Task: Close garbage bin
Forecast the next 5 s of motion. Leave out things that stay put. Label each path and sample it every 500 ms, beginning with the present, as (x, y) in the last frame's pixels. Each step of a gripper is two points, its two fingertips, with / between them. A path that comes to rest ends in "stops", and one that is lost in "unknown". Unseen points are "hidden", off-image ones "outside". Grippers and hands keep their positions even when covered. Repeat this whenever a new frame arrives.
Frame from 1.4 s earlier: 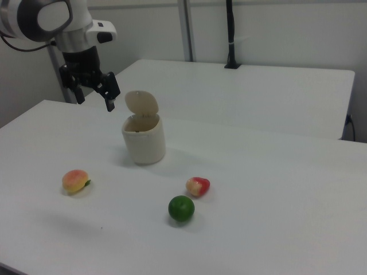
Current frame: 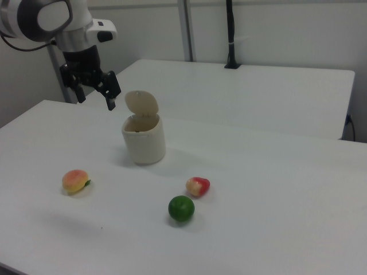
gripper: (113, 109)/(85, 102) (109, 110)/(91, 106) (103, 107)/(102, 107) (102, 107)/(101, 107) (111, 105)/(110, 105) (122, 99)/(122, 99) (130, 86)/(130, 86) (134, 78)/(134, 78) (143, 81)/(142, 81) (146, 86)/(145, 86) (144, 96)/(144, 96)

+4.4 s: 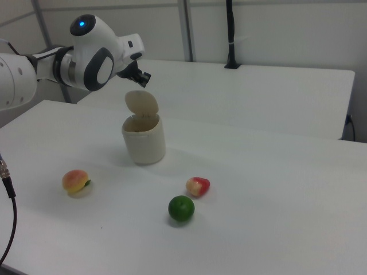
cream garbage bin lid: (142, 103) (141, 105) (141, 109) (141, 115) (141, 118) (141, 120) stops
gripper: (145, 85)/(145, 85) (145, 93)/(145, 93) (137, 102)/(137, 102) (137, 114)/(137, 114) (137, 123)/(137, 123) (137, 127)/(137, 127) (138, 129)/(138, 129) (138, 129)/(138, 128) (140, 116)/(139, 116) (125, 108)/(117, 106) (115, 103)/(89, 95)

